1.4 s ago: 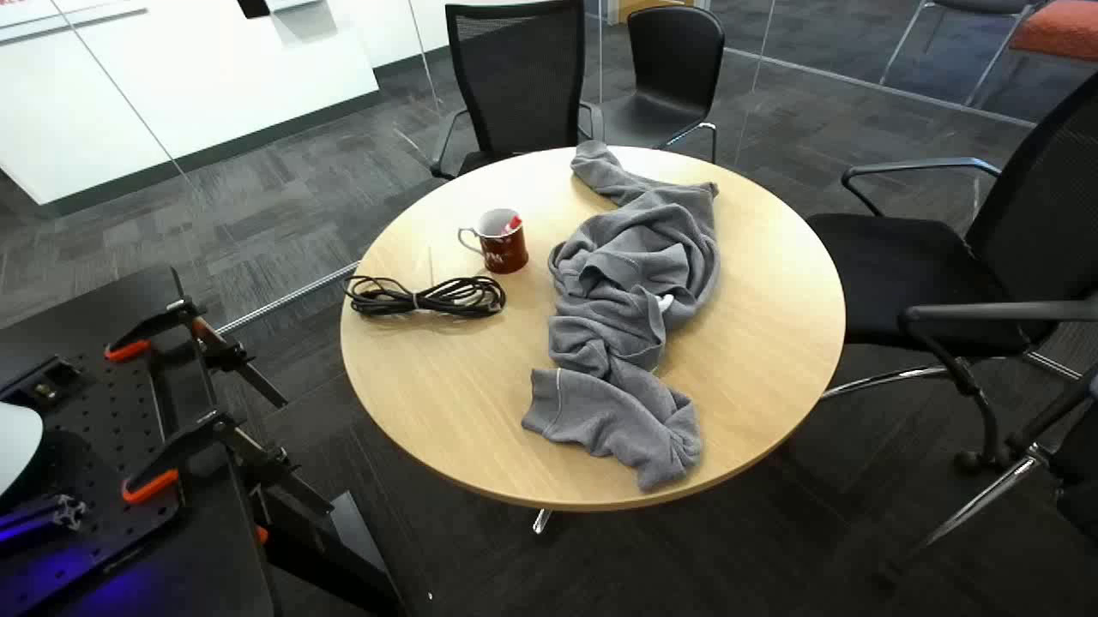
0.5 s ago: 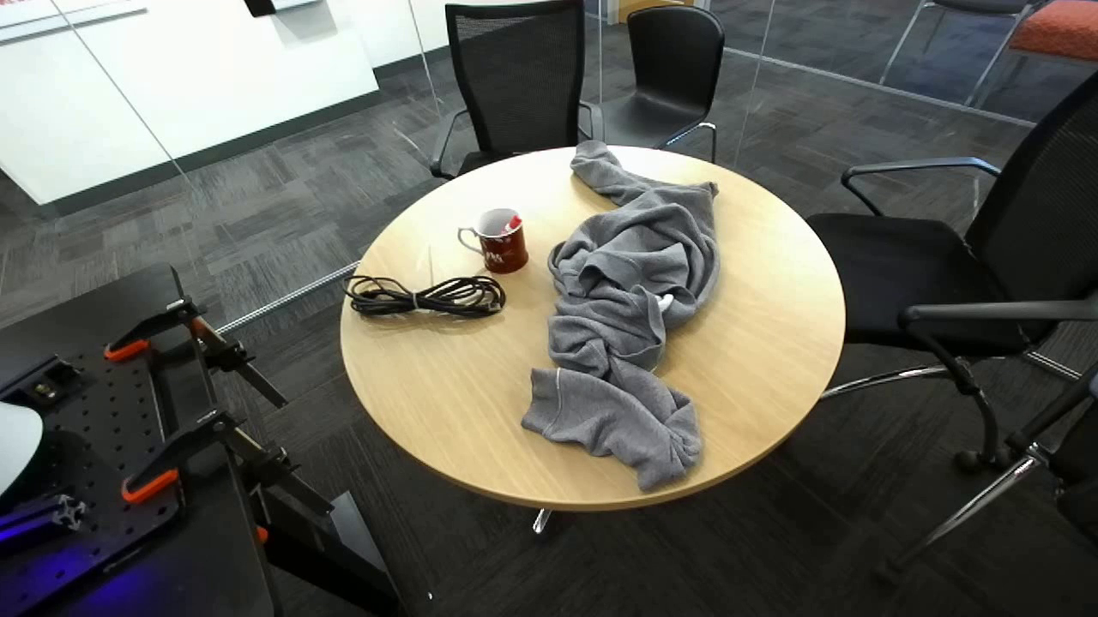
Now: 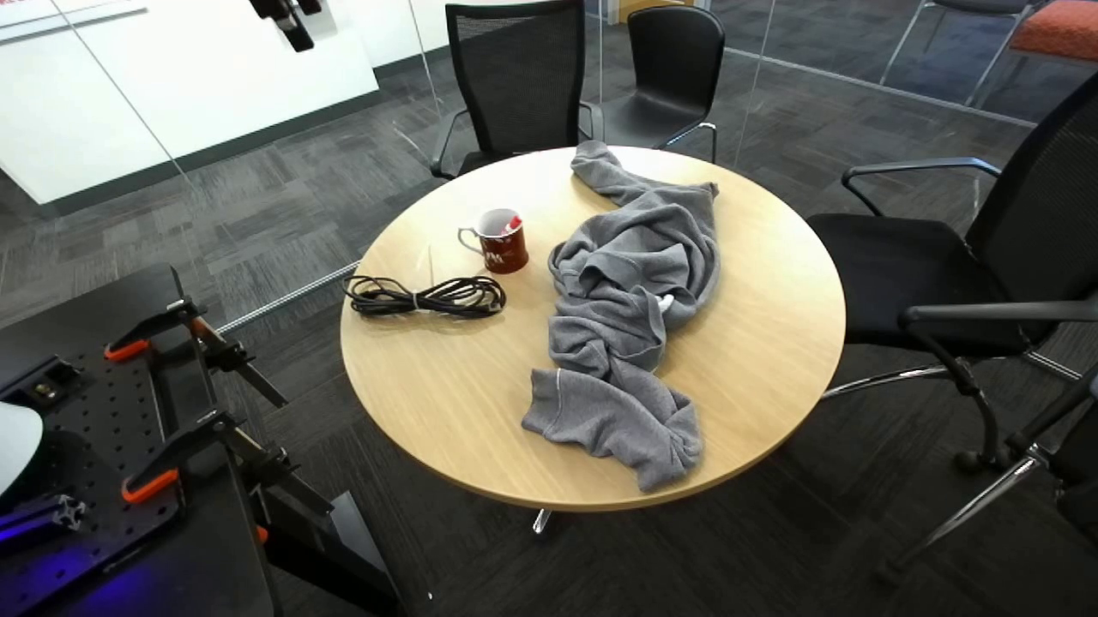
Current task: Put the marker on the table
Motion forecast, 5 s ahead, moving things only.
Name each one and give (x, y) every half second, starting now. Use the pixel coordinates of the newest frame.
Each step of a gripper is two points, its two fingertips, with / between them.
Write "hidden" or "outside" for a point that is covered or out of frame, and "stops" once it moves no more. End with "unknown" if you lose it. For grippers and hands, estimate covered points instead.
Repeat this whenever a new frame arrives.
gripper: (310, 46)/(315, 12) (366, 100)/(377, 66) (420, 135)/(429, 101) (441, 161)/(449, 129) (454, 190)/(463, 158) (471, 211)/(480, 180) (474, 212)/(482, 181) (486, 217)/(495, 186) (498, 225)/(505, 196) (505, 226)/(509, 210) (513, 227)/(516, 214)

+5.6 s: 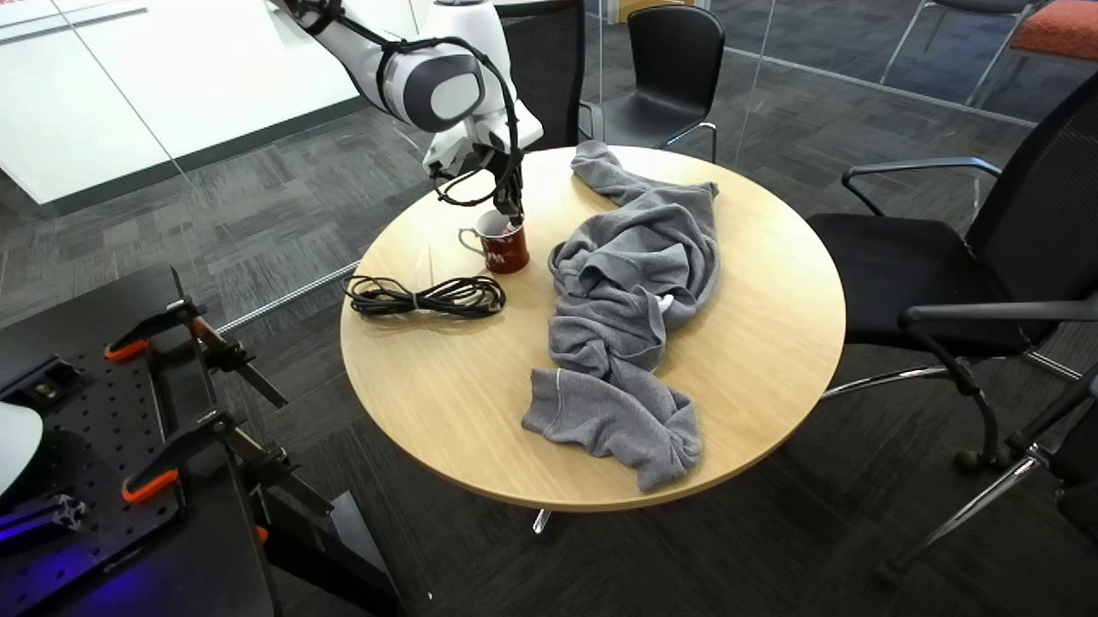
red marker: (508, 240) (508, 228) (507, 199) (497, 174) (468, 167) (448, 179) (449, 193) (449, 206) (451, 217) (455, 223) (456, 232)
gripper: (518, 223)/(519, 217) (519, 217)/(520, 211) (520, 187)/(521, 181) (507, 154)/(507, 147) (477, 137)/(474, 132) (454, 155)/(450, 152) (450, 173)/(445, 170) (456, 187)/(451, 185) (463, 194)/(458, 192) (467, 200)/(461, 198) (467, 203)/(462, 202)

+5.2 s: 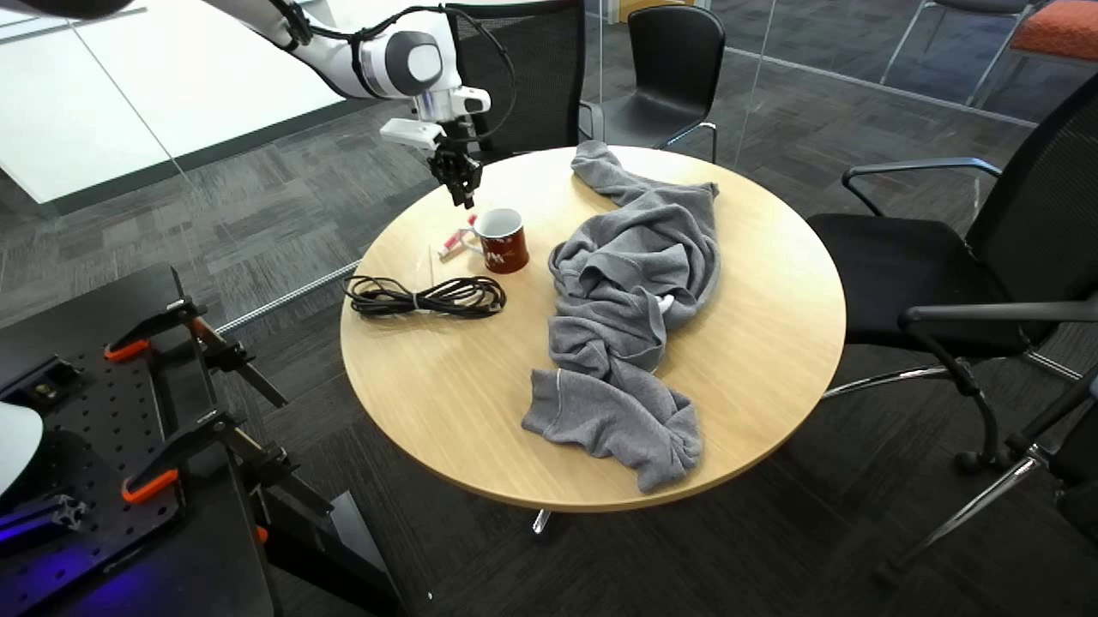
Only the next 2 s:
gripper: (470, 206)/(460, 204) (486, 189)/(461, 182) (498, 151)/(472, 142) (489, 134)/(466, 122) (474, 136)/(453, 119)

